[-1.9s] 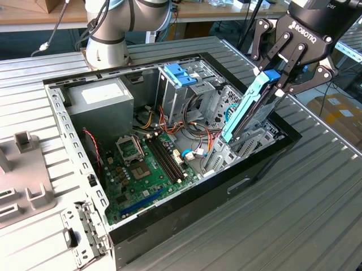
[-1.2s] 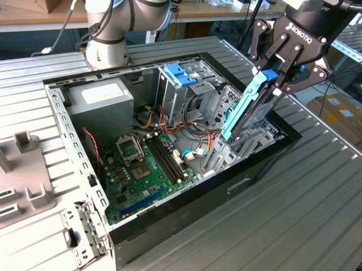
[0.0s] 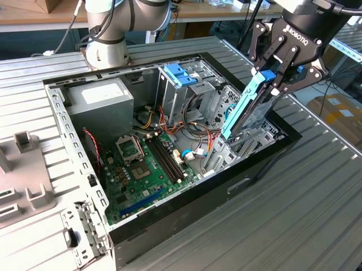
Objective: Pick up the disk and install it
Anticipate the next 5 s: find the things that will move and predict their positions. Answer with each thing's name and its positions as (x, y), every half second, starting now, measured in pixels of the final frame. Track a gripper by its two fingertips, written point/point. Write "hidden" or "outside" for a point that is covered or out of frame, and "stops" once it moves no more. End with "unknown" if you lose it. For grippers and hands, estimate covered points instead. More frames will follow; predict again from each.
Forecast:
hard disk in blue caddy: (256, 102) (255, 104) (255, 106) (256, 108) (256, 109) (255, 110) (255, 110) (254, 111) (254, 112) (253, 112) (244, 127)
gripper: (254, 89)/(264, 100) (253, 91)/(263, 101) (254, 93)/(264, 103) (255, 95)/(265, 105) (255, 97)/(265, 107) (254, 98)/(264, 109) (253, 100)/(263, 110) (253, 101)/(263, 111) stops

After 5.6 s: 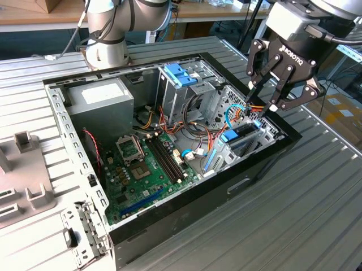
gripper: (251, 101)/(263, 114) (251, 101)/(264, 114) (255, 105)/(262, 112) (261, 108)/(261, 108) (265, 107)/(265, 107) (268, 106)/(268, 107) (269, 107)/(269, 107) (271, 106)/(271, 106) stops

